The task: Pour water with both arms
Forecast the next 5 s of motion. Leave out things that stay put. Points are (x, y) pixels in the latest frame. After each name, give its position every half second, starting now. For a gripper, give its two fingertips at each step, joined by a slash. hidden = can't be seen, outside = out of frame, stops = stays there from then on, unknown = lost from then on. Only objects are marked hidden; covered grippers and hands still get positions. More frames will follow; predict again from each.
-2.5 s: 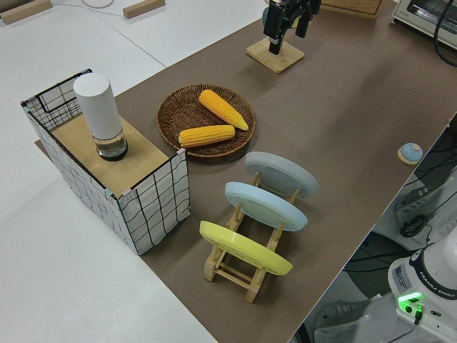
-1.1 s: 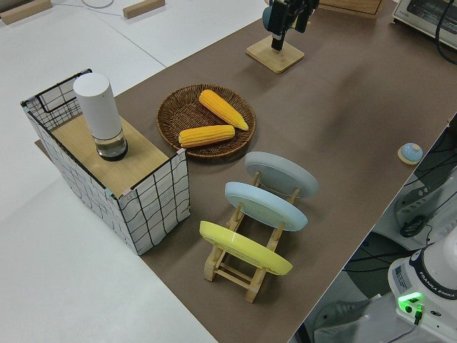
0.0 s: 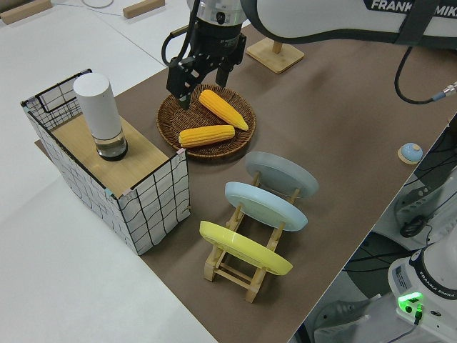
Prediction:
white and clear water bottle: (101, 117) (101, 117) (101, 117) (101, 117) (101, 117) (101, 117) (101, 117) (124, 91) (150, 61) (178, 34) (237, 58)
robot's left gripper: (220, 85)/(186, 105) (176, 109)/(136, 132) (135, 116)/(92, 141) (117, 108)/(78, 134) (117, 102)/(79, 127) (119, 105)/(81, 129) (112, 113)/(88, 128) (114, 97)/(91, 113) (140, 56)/(117, 74) (205, 28)/(188, 43) (290, 57)/(277, 71)
robot's right gripper: outside/(340, 7) (327, 2)/(322, 12) outside/(314, 7) outside/(309, 4) outside outside outside outside outside outside (358, 12)/(357, 12)

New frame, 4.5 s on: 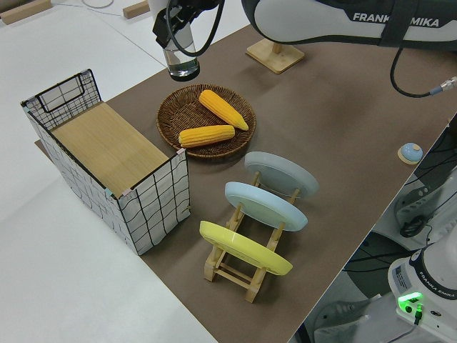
white and clear water bottle: (174, 33) (233, 56) (291, 79) (330, 95) (332, 95) (334, 96) (337, 95) (343, 92) (348, 89) (346, 91) (341, 94)
pink mug: hidden hidden hidden (319, 83) (313, 89) (307, 94) (303, 97) stops
robot's left gripper: (200, 27)/(182, 42) (286, 55)/(272, 69) (331, 83)/(316, 96) (335, 95)/(320, 108) (336, 97)/(321, 110) (336, 97)/(321, 110) (345, 90)/(330, 102) (355, 86)/(339, 97) (354, 88)/(339, 99) (340, 94)/(326, 103) (338, 93)/(324, 102)
robot's right gripper: outside (358, 9)/(357, 10) (352, 47)/(352, 47) (337, 74)/(336, 74) (326, 87)/(326, 87) (333, 82)/(316, 81) (361, 25)/(344, 25) outside outside outside outside

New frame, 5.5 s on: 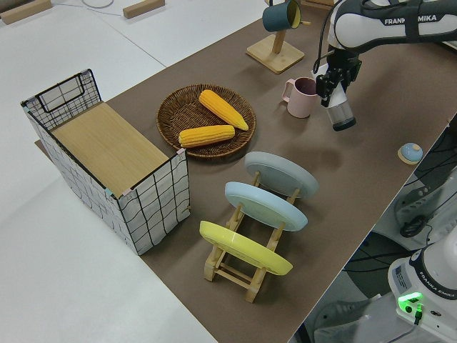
white and clear water bottle: (335, 98) (337, 99) (340, 100) (340, 99) (340, 98) (339, 97) (338, 95) (336, 93) (321, 90) (298, 87) (263, 65)
robot's left gripper: (339, 97)/(325, 106) (345, 102)/(331, 110) (346, 100)/(331, 108) (346, 100)/(332, 108) (346, 98)/(331, 107) (346, 99)/(332, 107) (346, 97)/(332, 106) (341, 91)/(327, 100) (339, 101)/(326, 110) (307, 92)/(296, 104) (269, 67)/(257, 80)

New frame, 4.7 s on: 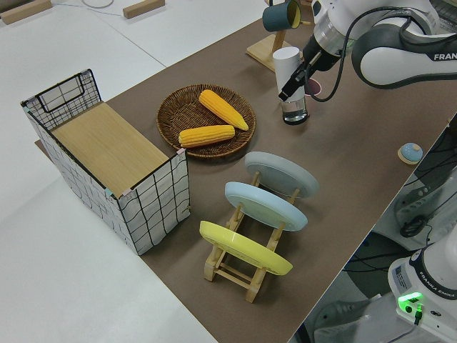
white and clear water bottle: (291, 86) (250, 55) (208, 56) (167, 66) (132, 81) (111, 99) (105, 111) (103, 117) (101, 123) stops
robot's left gripper: (294, 86)/(283, 99) (256, 56)/(243, 69) (206, 61)/(187, 73) (165, 73)/(142, 88) (136, 81)/(112, 97) (119, 102)/(94, 119) (113, 113)/(89, 131) (112, 118)/(88, 136) (113, 116)/(85, 135) (115, 109)/(77, 134) (127, 117)/(88, 144)

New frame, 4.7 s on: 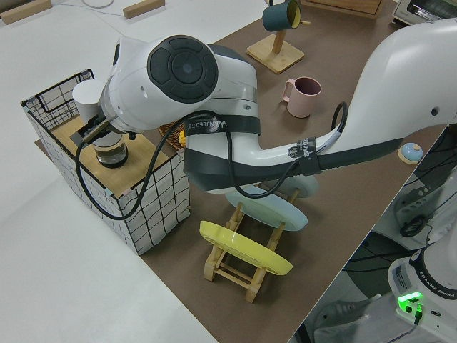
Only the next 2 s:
robot's left gripper: (121, 110)/(84, 136) (135, 116)/(97, 144) (171, 110)/(135, 139) (214, 74)/(185, 101) (257, 39)/(227, 56)

